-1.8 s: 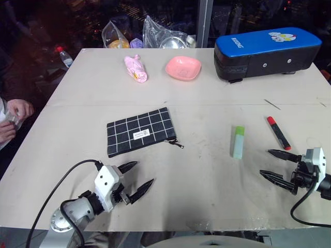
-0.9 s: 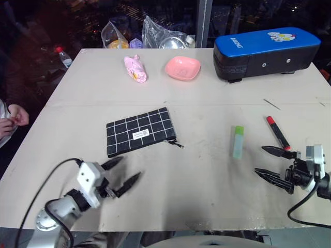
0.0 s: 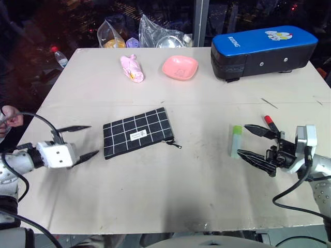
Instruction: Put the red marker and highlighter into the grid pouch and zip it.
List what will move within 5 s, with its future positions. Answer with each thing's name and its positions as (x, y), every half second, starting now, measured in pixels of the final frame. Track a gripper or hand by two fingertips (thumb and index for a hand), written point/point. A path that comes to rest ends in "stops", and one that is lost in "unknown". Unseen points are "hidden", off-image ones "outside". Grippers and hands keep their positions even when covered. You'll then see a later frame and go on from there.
black grid pouch: (141, 132) (141, 132) (147, 129) (155, 125) (163, 113) (172, 105) (177, 105) (180, 108) (185, 111) (192, 112) (197, 110)
left gripper: (92, 127)/(99, 150) (104, 133)/(107, 156) (123, 122)/(124, 146) (144, 128)/(142, 138) (150, 120)/(149, 125) (157, 111)/(158, 115) (163, 110)/(164, 115) (169, 115)/(170, 120) (175, 118)/(176, 121) (179, 116)/(180, 120) (181, 114)/(182, 117)
right gripper: (244, 126)/(237, 151) (245, 130)/(238, 156) (243, 129)/(237, 155) (243, 130)/(235, 155) (241, 124)/(230, 146) (221, 104)/(207, 116) (209, 99)/(196, 106) (204, 105)/(198, 110) (198, 111)/(196, 115) (187, 119)/(186, 123) (195, 117)/(185, 129)
hand on the left: (4, 121)/(7, 126) (13, 118)/(18, 122) (18, 115)/(23, 120) (8, 122)/(13, 127) (7, 120)/(12, 125) (6, 122)/(11, 127) (4, 126)/(8, 129) stops
hand on the right: (7, 117)/(9, 123) (19, 116)/(21, 121) (22, 114)/(23, 118) (13, 119)/(12, 123) (11, 120)/(13, 125) (10, 122)/(12, 127) (7, 125)/(10, 129) (7, 125)/(9, 130) (7, 125)/(9, 130) (7, 124)/(9, 129) (9, 123)/(12, 126)

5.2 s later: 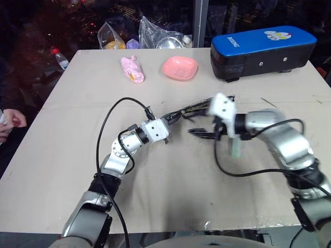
black grid pouch: (198, 109) (199, 108) (200, 108) (202, 109) (194, 103) (193, 102) (195, 102) (201, 104) (207, 107) (212, 107) (212, 105)
green highlighter: (238, 142) (238, 142) (238, 142) (238, 142) (238, 142) (238, 142) (237, 132) (237, 111) (217, 107) (212, 109) (209, 107)
left gripper: (182, 112)/(183, 116) (182, 112)/(183, 116) (183, 112)/(184, 115) (184, 112)/(185, 115) (177, 110)/(179, 113) (176, 109)/(177, 112) (178, 109)/(180, 112) (184, 109)/(185, 112) (191, 112)/(192, 116) (194, 112)/(195, 115) (190, 109)/(192, 112)
right gripper: (203, 113)/(188, 131) (201, 111)/(191, 123) (200, 109)/(195, 116) (214, 99)/(203, 119) (239, 96)/(221, 117) (245, 141)/(226, 151) (246, 137)/(241, 142) (251, 109)/(248, 116) (227, 103)/(224, 111) (225, 95)/(217, 115) (259, 104)/(247, 125)
hand on the left: (4, 125)/(10, 127) (5, 125)/(11, 127) (6, 125)/(11, 127) (5, 126)/(11, 127) (10, 120)/(19, 122) (10, 121)/(20, 123) (7, 122)/(14, 125) (5, 121)/(12, 124) (6, 121)/(15, 124) (9, 122)/(18, 126) (15, 122)/(24, 128)
hand on the right: (10, 123)/(14, 125) (8, 123)/(14, 126) (5, 123)/(13, 127) (4, 123)/(13, 128) (10, 120)/(20, 123) (10, 121)/(19, 126) (8, 121)/(14, 127) (7, 120)/(12, 125) (20, 104)/(26, 108) (52, 70)/(55, 75) outside

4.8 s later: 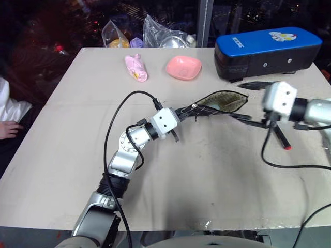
black grid pouch: (213, 105) (210, 105) (213, 105) (215, 106) (221, 104) (223, 107) (224, 109) (224, 109) (222, 109) (220, 108) (217, 108)
green highlighter: (209, 107) (208, 108) (210, 108) (212, 109) hidden (218, 111) hidden hidden hidden hidden hidden
red and black marker: (278, 133) (278, 133) (265, 120) (252, 107) (226, 105) (220, 111) (221, 112) hidden hidden hidden hidden
left gripper: (191, 109)/(192, 112) (189, 109)/(190, 112) (192, 110)/(193, 114) (194, 112)/(196, 116) (199, 112)/(200, 116) (201, 113)/(203, 117) (203, 113)/(204, 117) (203, 114)/(204, 118) (201, 115)/(203, 119) (200, 115)/(201, 118) (197, 114)/(198, 117)
right gripper: (237, 86)/(229, 115) (291, 132)/(275, 141) (278, 117)/(268, 125) (265, 103)/(262, 109) (233, 101)/(233, 107) (241, 83)/(233, 105) (226, 115)/(218, 132) (206, 121)/(202, 129) (199, 116)/(198, 120) (232, 106)/(230, 109) (254, 100)/(253, 102)
hand on the left: (14, 122)/(23, 127) (16, 122)/(24, 129) (16, 124)/(25, 130) (16, 125)/(25, 130) (13, 122)/(21, 127) (5, 120)/(12, 125) (6, 120)/(13, 124) (5, 120)/(12, 123) (4, 120)/(12, 123) (6, 121)/(14, 125) (9, 122)/(17, 127)
hand on the right: outside outside outside outside (51, 83)/(58, 82) (16, 112)/(22, 116) (11, 119)/(15, 124) (11, 119)/(15, 123) (11, 119)/(15, 122) (12, 120)/(16, 122) (14, 119)/(19, 122)

